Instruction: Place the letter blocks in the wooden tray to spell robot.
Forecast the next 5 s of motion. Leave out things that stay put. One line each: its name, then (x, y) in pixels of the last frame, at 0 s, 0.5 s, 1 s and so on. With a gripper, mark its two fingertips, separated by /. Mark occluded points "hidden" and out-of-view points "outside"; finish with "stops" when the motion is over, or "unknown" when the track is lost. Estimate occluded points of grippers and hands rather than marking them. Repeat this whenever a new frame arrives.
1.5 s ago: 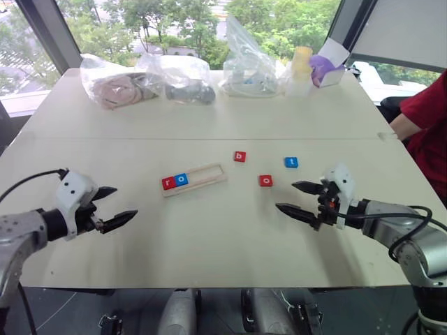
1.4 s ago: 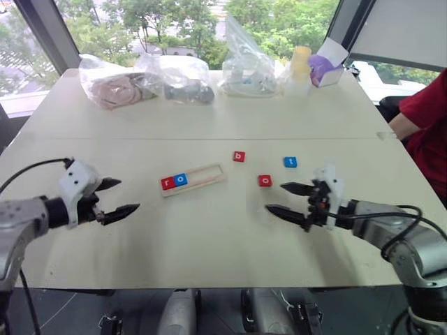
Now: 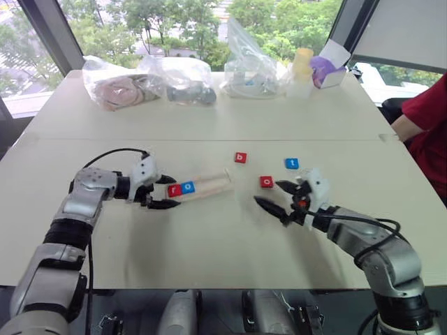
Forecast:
wooden tray: (199, 187) (215, 198) (217, 200) (214, 201) (210, 200) (216, 201) stops
red letter r block: (175, 191) (188, 196) (190, 198) (188, 198) (184, 199) (189, 198) stops
blue letter o block: (187, 187) (202, 195) (204, 197) (202, 198) (198, 198) (203, 198) stops
red letter b block: (240, 158) (238, 157) (235, 157) (231, 157) (232, 156) (279, 147) (298, 197) (299, 198) (299, 198) (278, 188) (249, 181)
blue letter t block: (291, 163) hidden hidden (283, 160) (278, 160) (284, 161) stops
left gripper: (177, 181)/(181, 203) (194, 185)/(194, 211) (193, 180)/(194, 210) (175, 163)/(183, 194) (175, 164)/(187, 195) (205, 167)/(215, 202) (222, 179)/(228, 213) (207, 178)/(212, 211) (193, 186)/(195, 223) (176, 186)/(180, 221) (161, 188)/(167, 221)
right gripper: (275, 182)/(254, 197) (281, 169)/(256, 180) (263, 156)/(237, 164) (240, 152)/(218, 156) (239, 155)/(225, 157) (286, 147)/(272, 149) (305, 195)/(289, 197) (293, 175)/(273, 199) (306, 188)/(296, 214) (283, 179)/(276, 199) (252, 175)/(249, 189)

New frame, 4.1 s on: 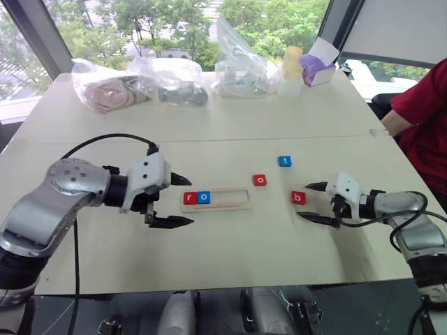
red letter b block: (299, 198) (272, 185) (242, 185) (221, 196) (221, 196) (220, 197) (220, 197) (219, 197) (216, 197) (219, 197) (221, 197)
red letter o block: (260, 181) (259, 180) (258, 180) hidden hidden hidden hidden (263, 179) (269, 180) (293, 193) (296, 197)
left gripper: (192, 184)/(194, 221) (172, 187)/(177, 221) (161, 188)/(167, 221) (162, 186)/(170, 218) (164, 183)/(173, 215) (165, 184)/(174, 216) (188, 171)/(198, 203) (211, 158)/(221, 190) (214, 161)/(224, 192) (226, 168)/(233, 201) (220, 176)/(223, 211)
right gripper: (305, 186)/(296, 213) (277, 177)/(271, 196) (245, 178)/(242, 192) (223, 188)/(221, 203) (223, 188)/(221, 203) (220, 182)/(218, 206) (247, 178)/(234, 193) (274, 174)/(252, 178) (276, 177)/(261, 180) (301, 190)/(284, 192) (296, 187)/(279, 203)

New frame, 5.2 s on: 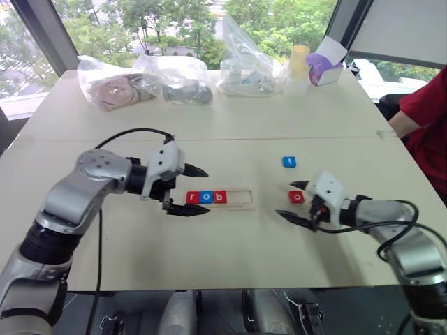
red letter o block: (296, 197) (297, 197) (293, 195) (237, 188) (235, 192) stops
blue letter t block: (289, 162) (289, 162) (288, 162) (292, 162) (290, 162) (289, 162) (291, 162) (287, 161) (285, 162) (296, 185) (301, 197)
left gripper: (209, 176)/(211, 211) (194, 179)/(197, 214) (177, 180)/(184, 213) (175, 181)/(180, 214) (177, 181)/(183, 214) (179, 181)/(186, 214) (189, 161)/(199, 193) (211, 144)/(222, 174) (213, 146)/(225, 175) (223, 161)/(233, 192) (222, 171)/(228, 204)
right gripper: (289, 184)/(275, 210) (298, 185)/(295, 213) (292, 187)/(290, 202) (236, 181)/(234, 196) (233, 185)/(232, 201) (230, 182)/(229, 209) (282, 154)/(261, 165) (293, 159)/(269, 165) (292, 161)/(274, 164) (303, 184)/(288, 184) (313, 167)/(290, 172)

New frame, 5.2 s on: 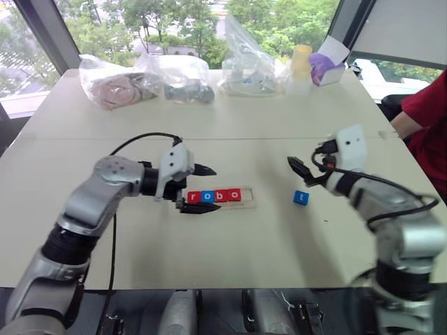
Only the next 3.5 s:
blue letter t block: (301, 198) (300, 197) (300, 198) (259, 182) (250, 194) (246, 193) stops
left gripper: (217, 174)/(221, 207) (209, 181)/(210, 216) (201, 183)/(204, 217) (189, 186)/(192, 220) (188, 190)/(193, 224) (188, 188)/(194, 222) (184, 186)/(191, 220) (180, 185)/(187, 218)
right gripper: (316, 148)/(287, 156) (307, 184)/(300, 210) (301, 191)/(295, 204) (258, 175)/(255, 190) (249, 186)/(248, 201) (245, 186)/(245, 201) (249, 181)/(250, 203) (253, 177)/(254, 205)

